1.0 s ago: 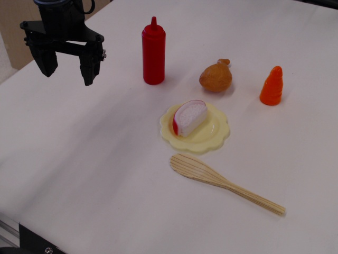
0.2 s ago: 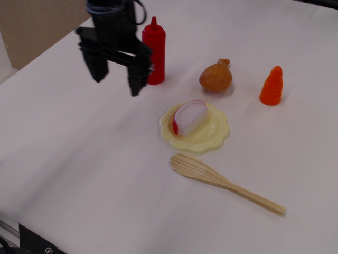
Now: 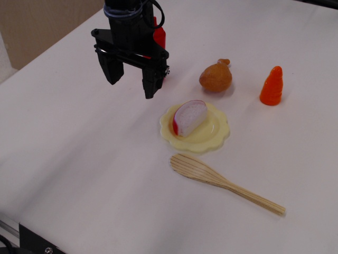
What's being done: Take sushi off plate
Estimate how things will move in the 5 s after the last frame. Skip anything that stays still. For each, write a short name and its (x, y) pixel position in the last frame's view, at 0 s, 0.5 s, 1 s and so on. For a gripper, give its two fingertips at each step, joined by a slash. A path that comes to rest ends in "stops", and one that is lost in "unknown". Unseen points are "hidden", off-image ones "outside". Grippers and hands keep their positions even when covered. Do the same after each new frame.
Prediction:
white and red toy sushi: (190, 118) (190, 118) (190, 118) (190, 118) (190, 118) (187, 116) (185, 99) (152, 94) (98, 98) (95, 105) (98, 107)
black robot gripper: (113, 84)/(149, 98) (160, 96)/(194, 113) (171, 105)/(203, 122) (171, 109)/(203, 125) (174, 113)/(200, 126) (172, 118)/(197, 131) (171, 101)/(196, 114) (138, 98)/(164, 108) (85, 104)/(111, 111) (82, 110)/(107, 116) (79, 107)/(112, 114)

